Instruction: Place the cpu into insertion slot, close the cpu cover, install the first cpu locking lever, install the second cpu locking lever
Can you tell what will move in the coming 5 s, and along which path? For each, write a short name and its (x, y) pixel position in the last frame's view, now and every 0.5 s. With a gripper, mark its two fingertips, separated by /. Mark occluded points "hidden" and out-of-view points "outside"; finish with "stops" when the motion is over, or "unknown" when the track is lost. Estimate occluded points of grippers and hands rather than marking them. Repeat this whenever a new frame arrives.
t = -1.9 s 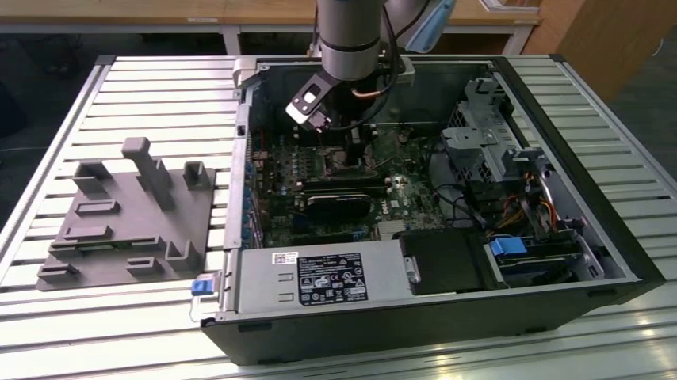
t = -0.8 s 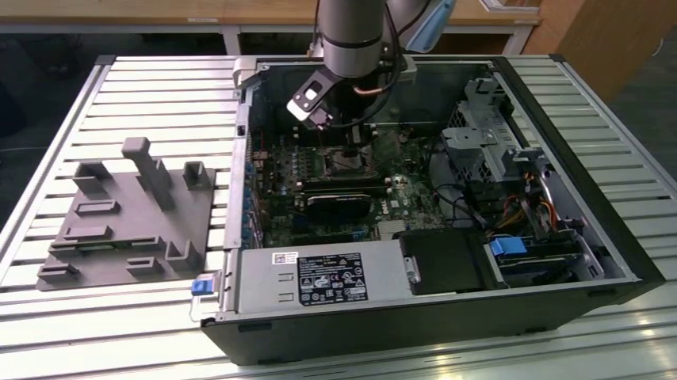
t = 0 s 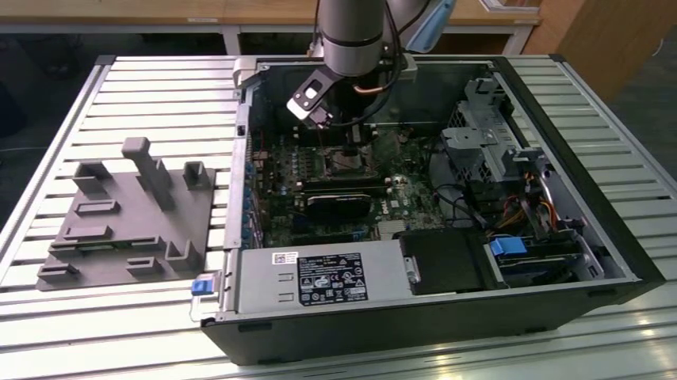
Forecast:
gripper: (350, 161)/(350, 161) (350, 161)/(350, 160) (350, 160)/(350, 159) (350, 158)/(350, 157) (350, 156)/(350, 156) (350, 155)/(350, 154) (350, 153)/(350, 152) (351, 151)/(350, 150) (351, 147)/(351, 146) (351, 142)/(351, 141) (354, 141)/(354, 140)

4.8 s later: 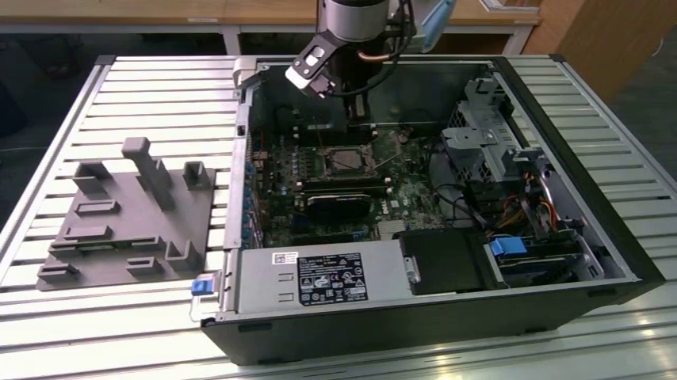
gripper: (352, 141)/(352, 140) (359, 140)/(359, 139) (363, 140)/(363, 139) (366, 141)/(366, 140) (374, 140)/(374, 140) (382, 141)/(382, 140) (383, 145)/(383, 144) (385, 145)/(385, 144) (387, 144)/(387, 143) (393, 143)/(393, 142) (399, 144)/(399, 143)

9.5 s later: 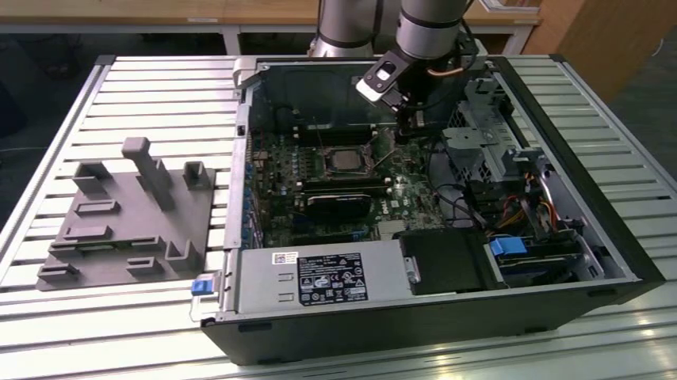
metal CPU socket cover: (382, 147) (381, 147) (381, 147) (381, 147) (379, 146) (378, 145) (376, 144) (374, 144) (371, 143) (364, 147) (350, 157)
gripper: (399, 147)/(399, 147) (398, 148)/(398, 147) (398, 148)/(397, 147) (397, 148)/(397, 147) (395, 148)/(394, 147) (392, 148)/(392, 147) (389, 148)/(389, 147) (386, 148)/(385, 147) (382, 148)/(382, 148) (377, 149)/(377, 148) (372, 149)/(372, 148)

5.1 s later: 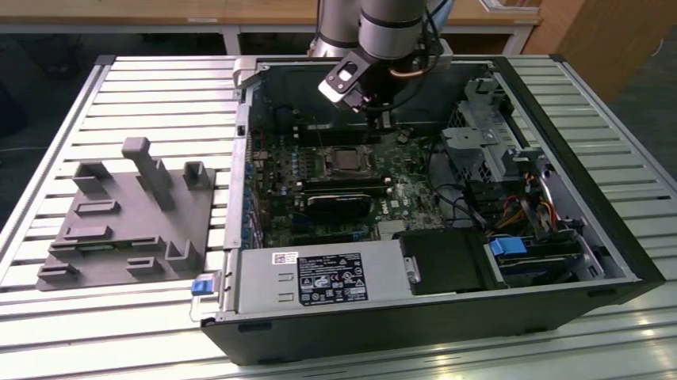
gripper: (371, 149)/(371, 148) (367, 150)/(367, 149) (363, 150)/(363, 149) (360, 150)/(360, 150) (356, 151)/(356, 150) (352, 151)/(352, 150) stops

